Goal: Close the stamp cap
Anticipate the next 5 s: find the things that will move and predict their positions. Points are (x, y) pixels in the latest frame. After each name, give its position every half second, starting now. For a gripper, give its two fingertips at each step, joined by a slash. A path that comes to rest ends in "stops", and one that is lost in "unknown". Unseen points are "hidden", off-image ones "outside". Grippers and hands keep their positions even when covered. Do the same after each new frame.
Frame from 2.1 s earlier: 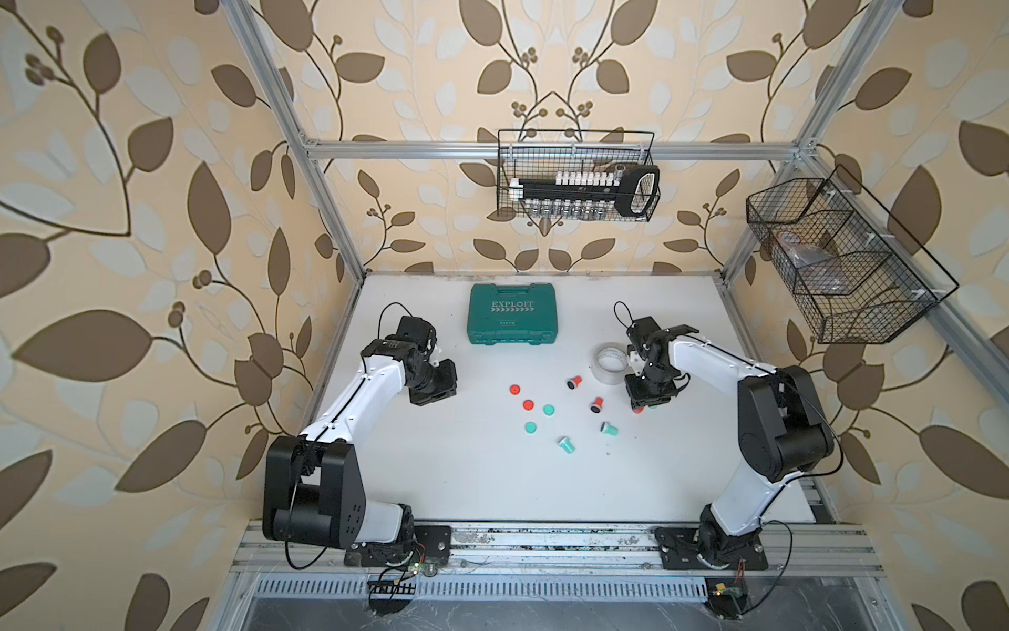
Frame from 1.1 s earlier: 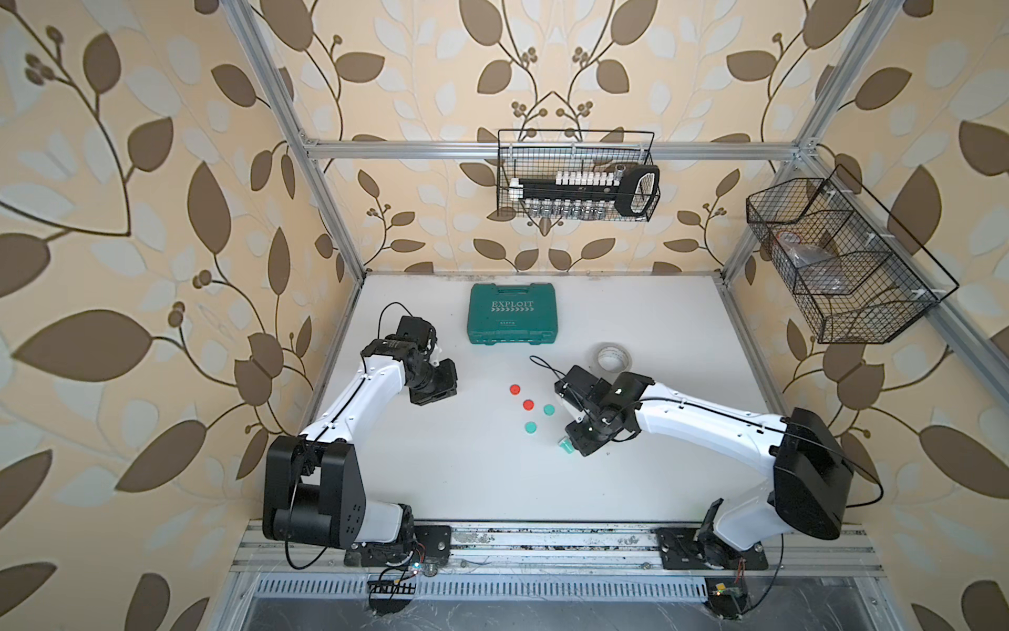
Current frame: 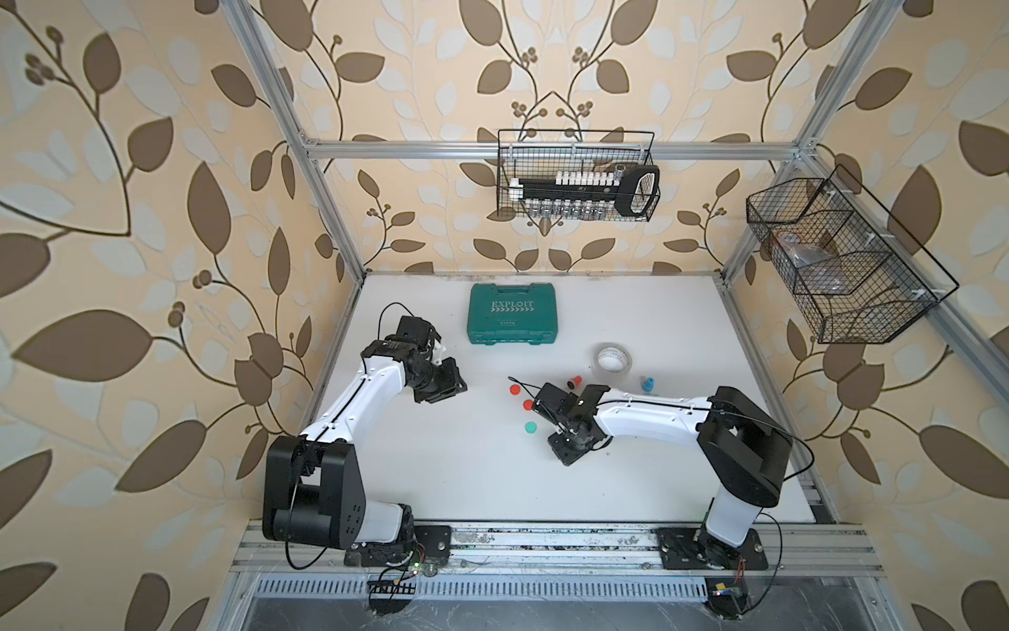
teal stamp: hidden hidden (553, 424) (551, 428) (546, 428) (542, 428) (538, 426) (545, 411) (552, 397) (559, 380) (559, 374)
robot's left gripper: (456, 393)/(466, 388) (486, 389)/(498, 387) (523, 408)/(536, 409) (534, 421)/(549, 423) (534, 424)/(547, 425) (536, 424)/(546, 425) (535, 425)/(545, 425) (537, 425)/(544, 425) (545, 407)/(551, 407) (556, 375)/(560, 376) (554, 369)/(555, 369)
robot's right gripper: (568, 451)/(571, 449) (561, 431)/(563, 429) (554, 432)/(555, 428) (547, 433)/(548, 430) (542, 437)/(543, 433) (542, 429)/(544, 425) (538, 433)/(539, 429) (539, 430)/(541, 427) (554, 420)/(560, 404) (579, 393)/(585, 369) (551, 385)/(554, 364)

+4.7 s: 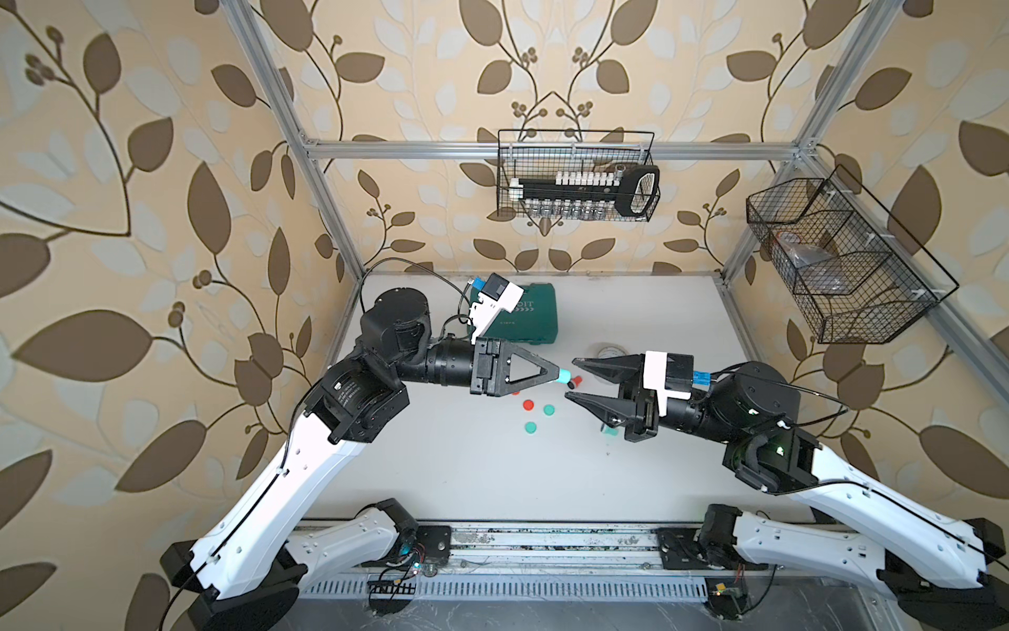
robot's left gripper: (556, 371)/(558, 372) (553, 371)/(554, 371) (550, 372)/(550, 373) (550, 373)/(550, 373) (549, 373)/(549, 374) (547, 374)/(548, 375) (537, 365)/(543, 368) (495, 361)/(520, 359) (449, 388)/(472, 380) (446, 393)/(469, 387) (445, 394)/(469, 387)
robot's right gripper: (569, 389)/(573, 364) (547, 380)/(549, 366) (546, 385)/(548, 366) (550, 386)/(551, 368) (547, 383)/(549, 369) (545, 379)/(546, 372) (554, 374)/(555, 368) (562, 369)/(564, 364) (559, 370)/(562, 368) (554, 387)/(557, 385) (552, 400)/(555, 399)

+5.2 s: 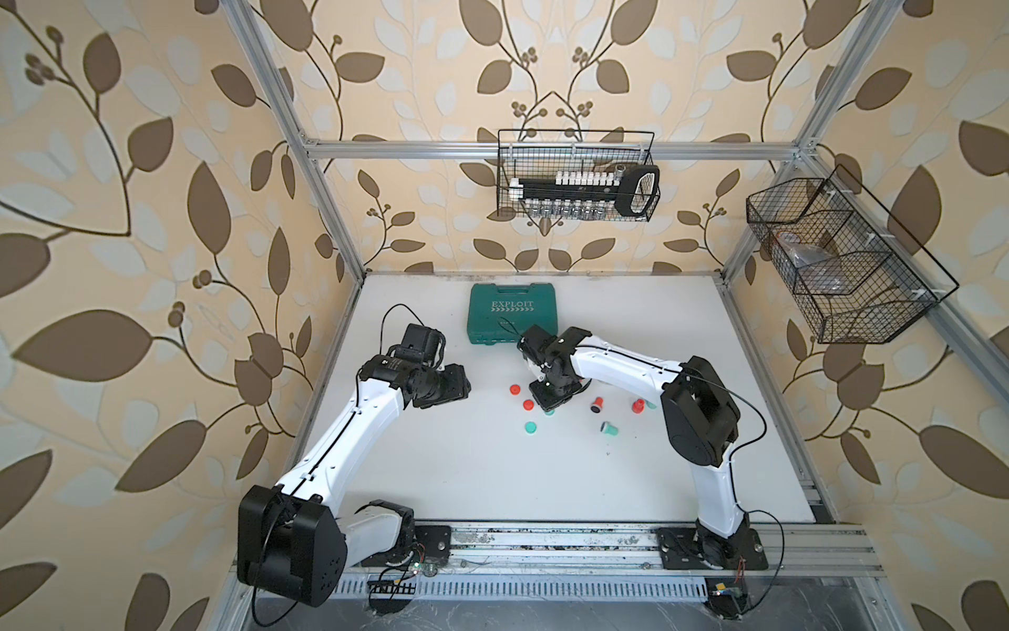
robot's right gripper: (549, 404)/(552, 402) (548, 407)/(551, 405) (548, 407)/(551, 406) (549, 407)/(552, 405) (549, 407)/(552, 406) (549, 411)/(552, 409) (549, 412)/(552, 410) (550, 414)/(552, 412) (561, 422)/(563, 420) (605, 401)/(608, 400) (633, 422)/(637, 422)

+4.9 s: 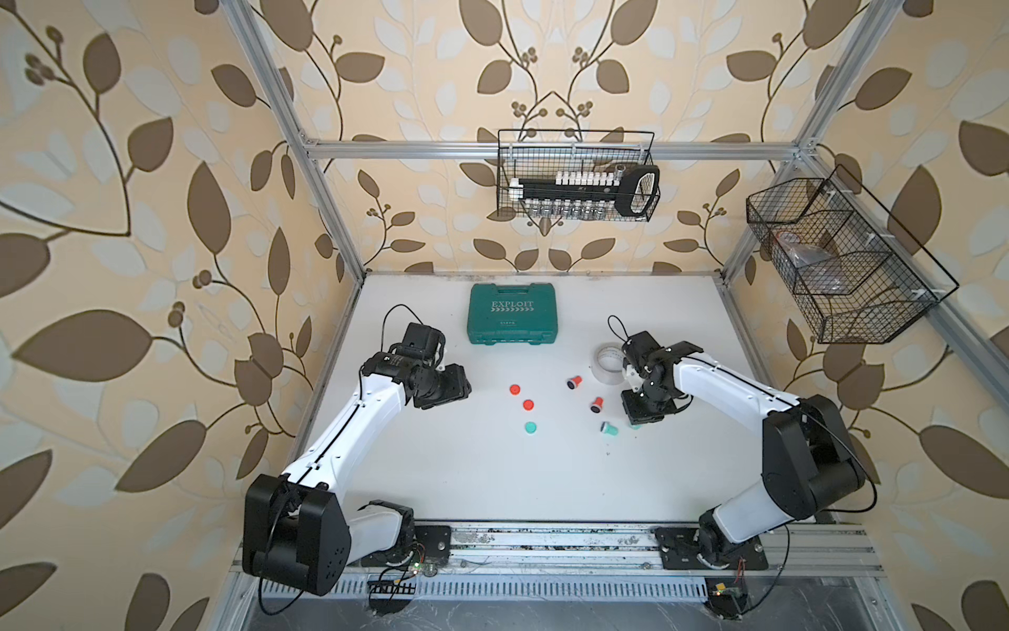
robot's right gripper: (635, 421)/(638, 421) (630, 420)/(640, 418) (618, 392)/(628, 389) (591, 388)/(605, 387) (586, 403)/(608, 404) (574, 411)/(595, 412) (577, 404)/(595, 397) (593, 397)/(604, 384) (595, 399)/(599, 385) (589, 393)/(593, 382) (588, 393)/(590, 388)

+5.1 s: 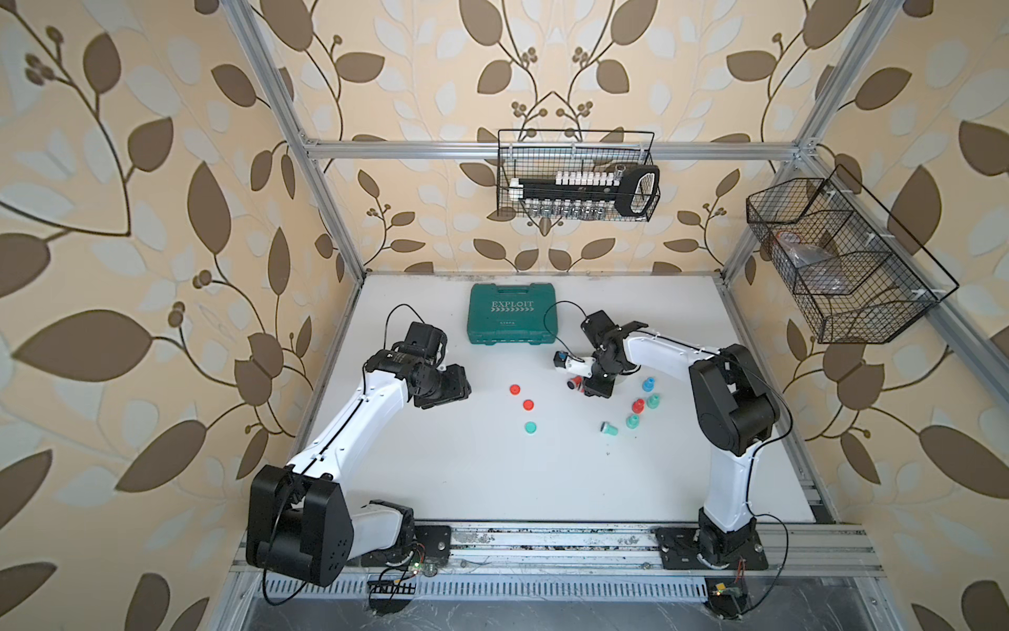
red stamp: (587, 390) (583, 379) (568, 396) (563, 393) (562, 392) (567, 387) (580, 382) (591, 370) stops
robot's left gripper: (446, 396)/(469, 390) (455, 397)/(476, 390) (514, 377)/(535, 371) (545, 388)/(567, 382) (553, 391)/(571, 386) (562, 388)/(572, 385) (575, 383)/(584, 380) (594, 364)/(599, 361) (588, 362)/(590, 360) stops
robot's right gripper: (588, 392)/(589, 389) (584, 382)/(586, 379) (566, 399)/(567, 395) (560, 395)/(561, 390) (560, 395)/(561, 390) (566, 391)/(567, 386) (581, 391)/(588, 366) (611, 391)/(619, 359) (600, 379)/(602, 352) (593, 373)/(594, 356) (590, 368)/(590, 359)

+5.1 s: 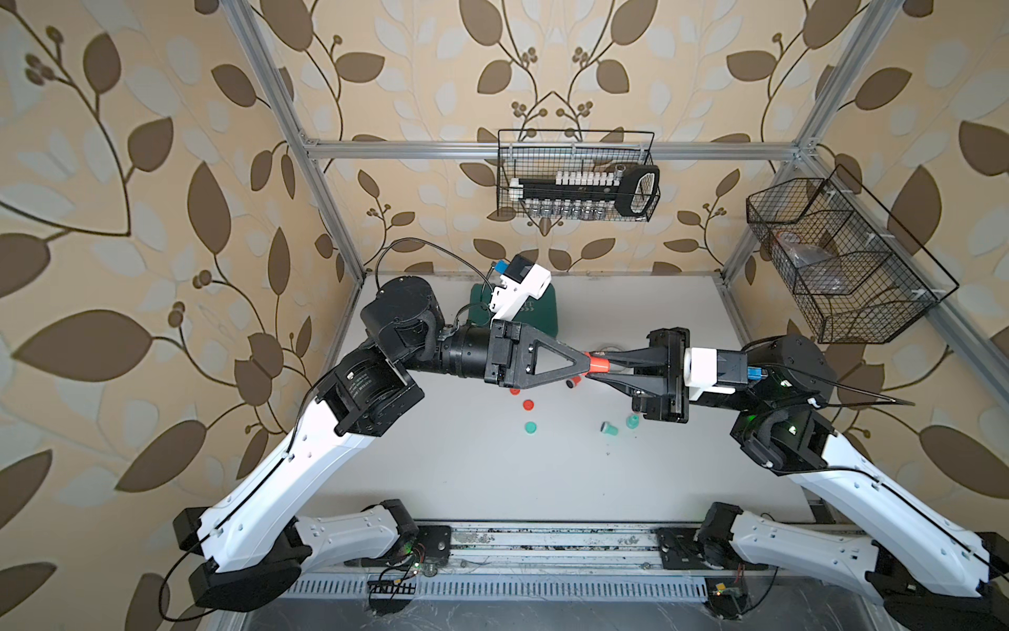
red stamp: (596, 364) (601, 361) (590, 358) (601, 348) (631, 341) (638, 344) (638, 345) (642, 346) (649, 347) (653, 363) (609, 418)
red cap: (528, 405) (528, 405) (528, 405) hidden hidden hidden hidden hidden hidden (568, 473) (568, 473)
robot's left gripper: (588, 363)/(588, 362) (574, 357)/(580, 355) (506, 353)/(526, 352) (508, 394)/(527, 395) (531, 409)/(531, 409) (530, 406)/(531, 407) (531, 407)/(532, 407) (558, 432)/(559, 432) (568, 474)/(569, 474) (575, 448)/(576, 449) (510, 405)/(511, 405)
robot's right gripper: (590, 368)/(590, 360) (585, 365)/(586, 358) (594, 355)/(596, 350) (593, 349)/(597, 347) (632, 341)/(636, 339) (637, 345)/(641, 344) (636, 347)/(640, 346) (646, 345)/(649, 344) (648, 347)/(651, 346) (650, 361)/(654, 360) (606, 422)/(609, 421)

